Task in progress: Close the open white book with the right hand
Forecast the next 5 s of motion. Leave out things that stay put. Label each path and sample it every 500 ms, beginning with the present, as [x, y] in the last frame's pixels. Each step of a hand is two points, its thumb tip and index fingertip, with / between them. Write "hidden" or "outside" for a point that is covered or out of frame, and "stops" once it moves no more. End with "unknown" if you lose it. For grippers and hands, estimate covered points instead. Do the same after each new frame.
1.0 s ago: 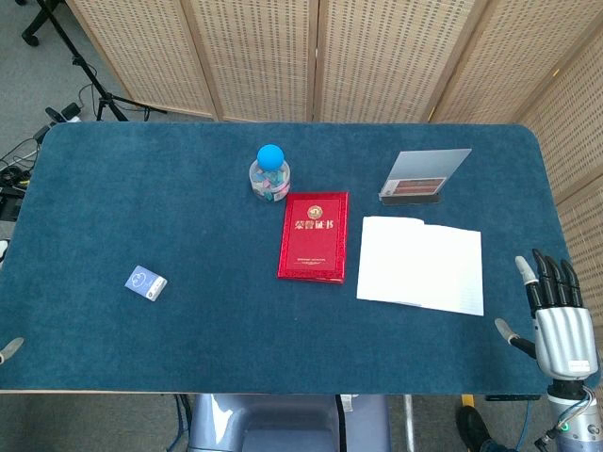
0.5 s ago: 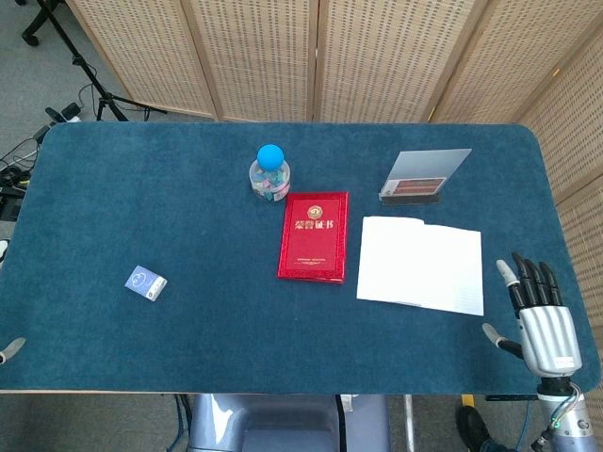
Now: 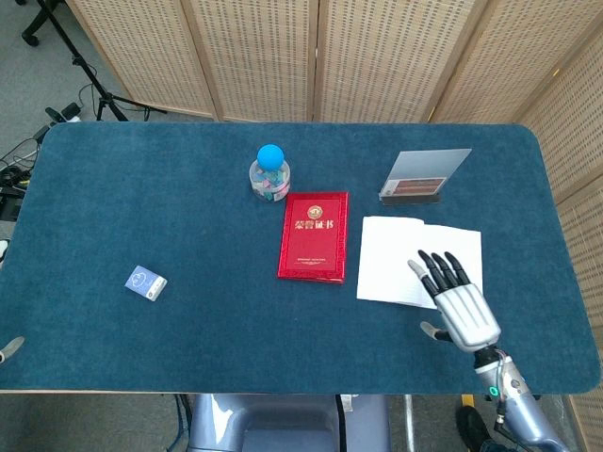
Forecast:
right robot hand: [422, 323]/[410, 262] [379, 316]/[354, 261] [372, 313]/[347, 261] [382, 305]/[357, 257] [393, 304]/[369, 259] [397, 305]/[374, 262] [396, 303]/[374, 260] [396, 301]/[373, 258] [395, 301]/[372, 257] [394, 298]/[373, 256] [394, 286]/[375, 252]

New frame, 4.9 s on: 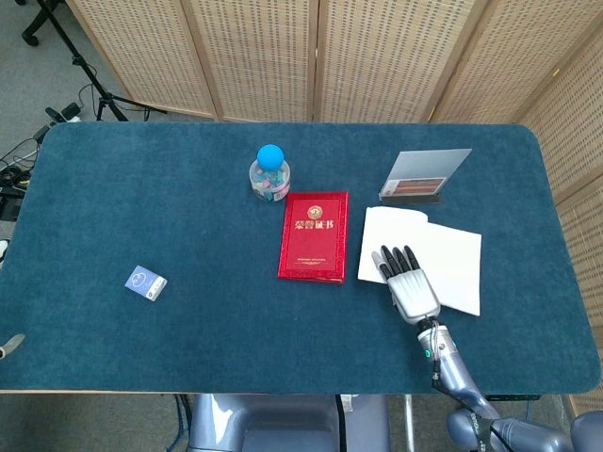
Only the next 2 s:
white book with yellow spine: [420, 258] [426, 256] [443, 249] [463, 242] [474, 241]
right robot hand: [393, 287]/[373, 253] [399, 282]/[383, 249] [423, 276]/[415, 242] [452, 269]/[465, 238] [478, 264]/[512, 225]

